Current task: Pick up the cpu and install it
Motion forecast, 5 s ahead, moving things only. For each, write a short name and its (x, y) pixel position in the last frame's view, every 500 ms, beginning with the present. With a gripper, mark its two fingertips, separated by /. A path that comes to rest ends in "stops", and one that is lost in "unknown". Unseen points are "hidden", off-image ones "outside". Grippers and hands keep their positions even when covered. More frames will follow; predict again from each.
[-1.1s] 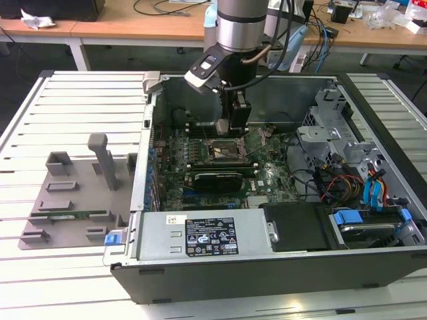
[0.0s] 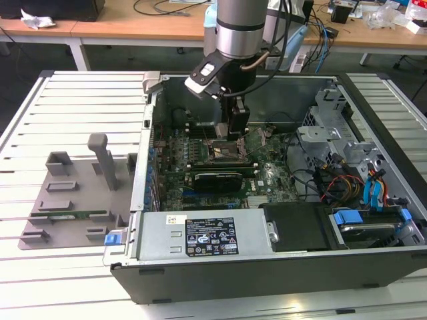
square silver CPU chip: (225, 130) (225, 130) (225, 131) (224, 132) (224, 134) (224, 136) (224, 138) (224, 141) (224, 143) stops
gripper: (231, 143)/(226, 129) (230, 144)/(226, 130) (230, 143)/(225, 130) (230, 144)/(225, 130) (229, 146)/(225, 133) (229, 147)/(224, 134) (229, 150)/(224, 136) (228, 151)/(224, 138) (227, 153)/(224, 140) (227, 158)/(224, 144) (227, 159)/(224, 146)

